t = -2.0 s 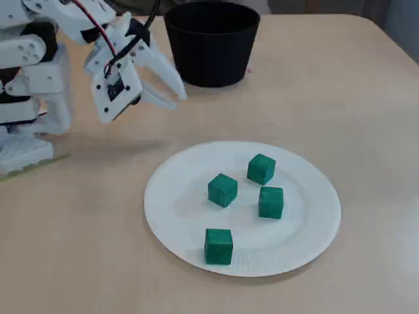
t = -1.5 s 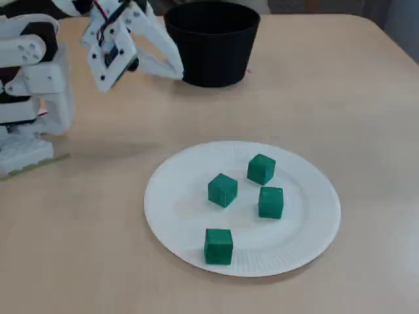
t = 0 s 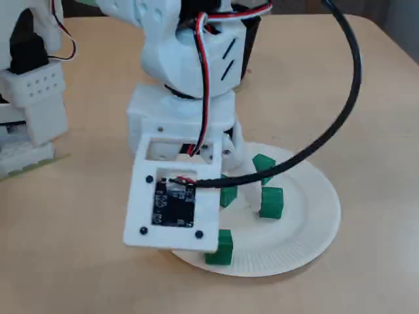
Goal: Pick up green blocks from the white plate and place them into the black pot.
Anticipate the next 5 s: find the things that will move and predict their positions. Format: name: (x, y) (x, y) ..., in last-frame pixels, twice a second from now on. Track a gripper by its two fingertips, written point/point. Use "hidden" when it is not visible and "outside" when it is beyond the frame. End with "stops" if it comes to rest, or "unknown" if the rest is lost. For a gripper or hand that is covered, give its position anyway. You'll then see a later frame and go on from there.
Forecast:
green block: (219, 247) (219, 247) (219, 247) (219, 247) hidden hidden hidden (222, 1) hidden hidden hidden
gripper: (174, 209)/(250, 216) (182, 228)/(253, 233) (189, 243)/(249, 248) (207, 247)/(225, 249) (247, 193)/(267, 194) outside (216, 3)/outside (220, 7)/outside (223, 30)/(223, 30) (225, 83)/(225, 83) (224, 122)/(247, 128)

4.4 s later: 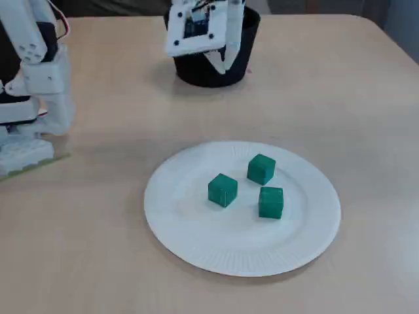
gripper: (228, 73)/(228, 73) (224, 115)/(237, 118) (219, 135)/(270, 150) (229, 151)/(279, 169) (242, 165)/(258, 172) (293, 150)/(309, 151) outside outside (209, 6)/outside (233, 33)/(234, 33) (212, 125)/(212, 125)

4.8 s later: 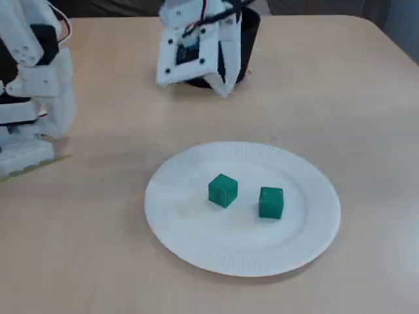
green block: (223, 190) (223, 190) (223, 190) (223, 190) (228, 193) (256, 161) (282, 40) hidden hidden hidden hidden
gripper: (229, 96)/(230, 96) (213, 152)/(213, 152) (204, 165)/(242, 184) (207, 177)/(241, 195) (219, 192)/(243, 204) (251, 173)/(266, 176) (261, 10)/(273, 1) outside outside (252, 34)/(252, 34) (257, 152)/(257, 152)

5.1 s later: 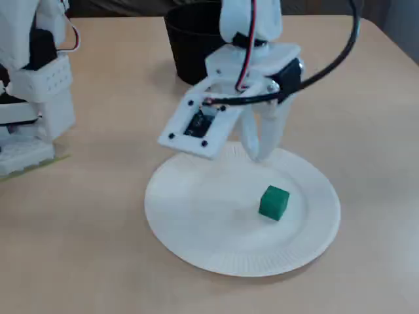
gripper: (261, 161)/(261, 161) (249, 174)/(299, 194) (257, 197)/(297, 215) (270, 201)/(285, 207) (368, 20)/(386, 6) outside outside (217, 14)/outside (219, 54)/(219, 54) (179, 67)/(179, 67) (169, 91)/(169, 91)

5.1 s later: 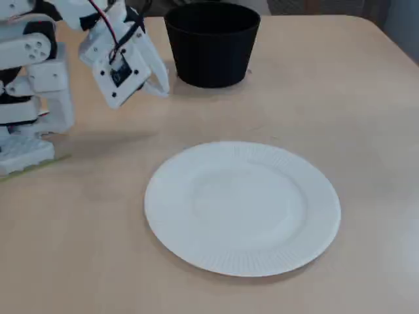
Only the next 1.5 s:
gripper: (166, 97)/(166, 97) (162, 110)/(162, 110) stops

